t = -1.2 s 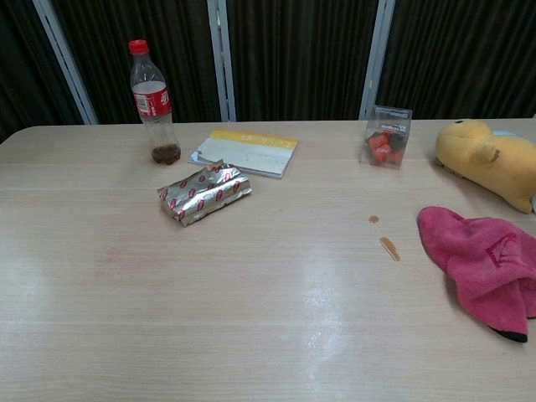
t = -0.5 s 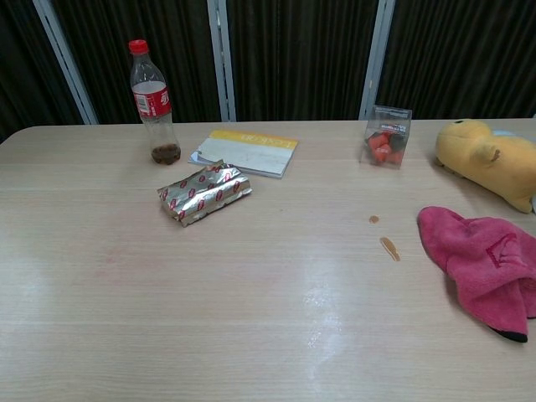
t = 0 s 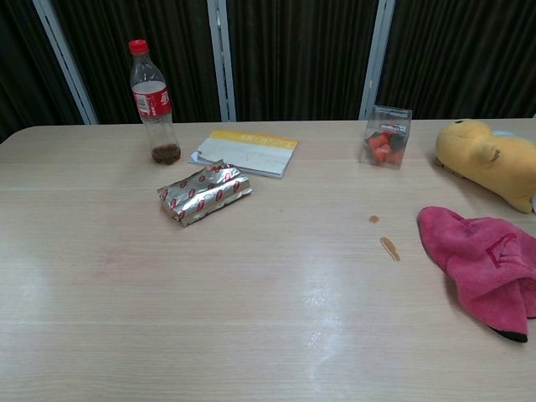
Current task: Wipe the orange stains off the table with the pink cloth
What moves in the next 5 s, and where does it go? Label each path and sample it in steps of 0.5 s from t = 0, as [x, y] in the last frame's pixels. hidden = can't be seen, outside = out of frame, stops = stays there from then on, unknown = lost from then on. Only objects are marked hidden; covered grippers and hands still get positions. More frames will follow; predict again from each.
pink cloth: [490, 266] [490, 266] [490, 266] [490, 266] [480, 262] [451, 249] [410, 245] [383, 248] [379, 241] [412, 214] [436, 209]
robot's right hand: outside outside outside [519, 241] [515, 241] [471, 221] [414, 216] [363, 229] [384, 218] [425, 185] [470, 186]

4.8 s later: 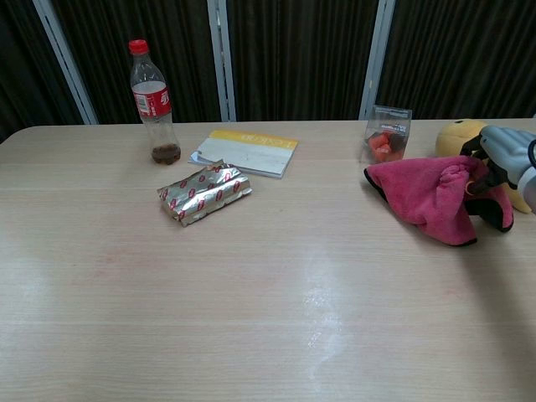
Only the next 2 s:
pink cloth: [442, 196] [428, 229] [427, 251] [483, 227] [490, 242]
robot's right hand: [472, 172] [446, 213] [451, 237] [526, 186] outside

